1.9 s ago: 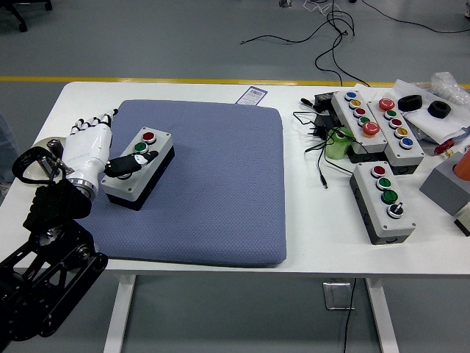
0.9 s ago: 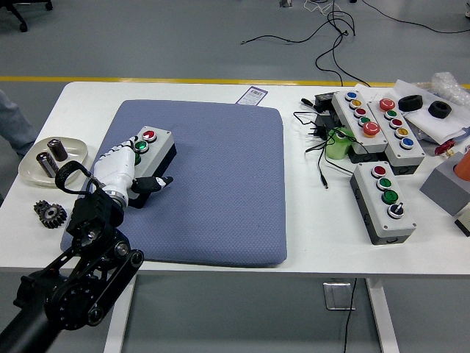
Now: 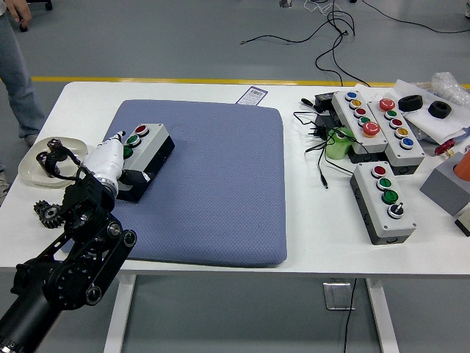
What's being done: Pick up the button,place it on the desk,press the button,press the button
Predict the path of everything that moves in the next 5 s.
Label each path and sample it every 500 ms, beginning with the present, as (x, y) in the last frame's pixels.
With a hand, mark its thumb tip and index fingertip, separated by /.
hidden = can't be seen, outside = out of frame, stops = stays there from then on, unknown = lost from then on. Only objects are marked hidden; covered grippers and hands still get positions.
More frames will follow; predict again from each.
grey push-button box: (138, 163) (140, 164) (141, 164) (141, 164) (142, 165) (140, 162) (132, 161) (134, 160) (153, 143) (175, 153) (182, 174)
white five-fingered robot hand: (151, 179)/(123, 133) (155, 174)/(125, 132) (160, 174)/(127, 135) (163, 173)/(128, 137) (162, 175)/(128, 139) (159, 169)/(124, 139) (151, 168)/(115, 138) (152, 168)/(118, 136) (167, 157)/(143, 117) (180, 174)/(179, 128) (183, 194)/(191, 148)
human hand on the left: (30, 17)/(25, 26) (55, 21)/(50, 31) (44, 39)/(42, 49) (48, 41)/(49, 51) (72, 22)/(73, 29) (99, 18)/(98, 24) (108, 19)/(107, 25) (108, 19)/(106, 26) stops
human hand on the right: outside outside outside (150, 11)/(153, 16) (193, 12)/(197, 20) (194, 11)/(198, 16) (198, 9)/(200, 12) (200, 10)/(202, 13) (196, 10)/(199, 13) stops

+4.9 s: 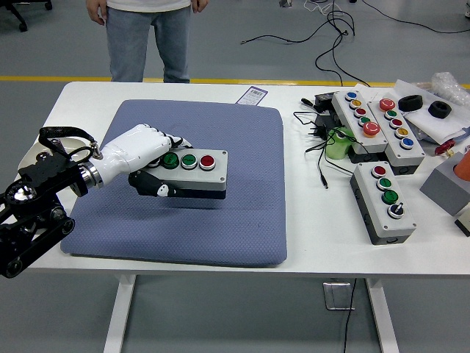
grey push-button box: (181, 173) (184, 180) (188, 186) (187, 192) (184, 194) stops
white five-fingered robot hand: (183, 193)/(191, 146) (186, 200)/(193, 154) (190, 206)/(197, 161) (189, 212)/(197, 168) (187, 214)/(193, 171) (187, 213)/(197, 160) (191, 170)/(189, 105) (193, 134)/(183, 90) (201, 168)/(192, 150) (204, 181)/(196, 172) (203, 185)/(195, 179)
human hand on the left: (104, 18)/(104, 25) (105, 18)/(104, 25) (105, 18)/(104, 25) (106, 18)/(104, 25) (102, 15)/(100, 22) (99, 13)/(98, 21) (99, 13)/(97, 20) (101, 10)/(100, 17) (90, 11)/(89, 17) (47, 18)/(45, 25) (11, 20)/(10, 26)
human hand on the right: (194, 10)/(198, 12) (195, 10)/(198, 12) (196, 10)/(200, 13) outside outside outside outside outside (159, 12)/(166, 22) (132, 7)/(135, 12) outside

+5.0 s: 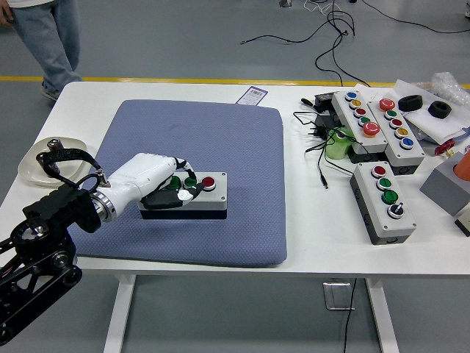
white five-fingered robot hand: (203, 185)/(195, 179) (199, 186)/(191, 181) (198, 185)/(190, 180) (211, 186)/(203, 180) (215, 190)/(207, 182) (215, 193)/(207, 183) (196, 147)/(192, 147) (148, 115)/(141, 108) (129, 112)/(122, 112) (121, 112)/(114, 120) (118, 110)/(111, 118)

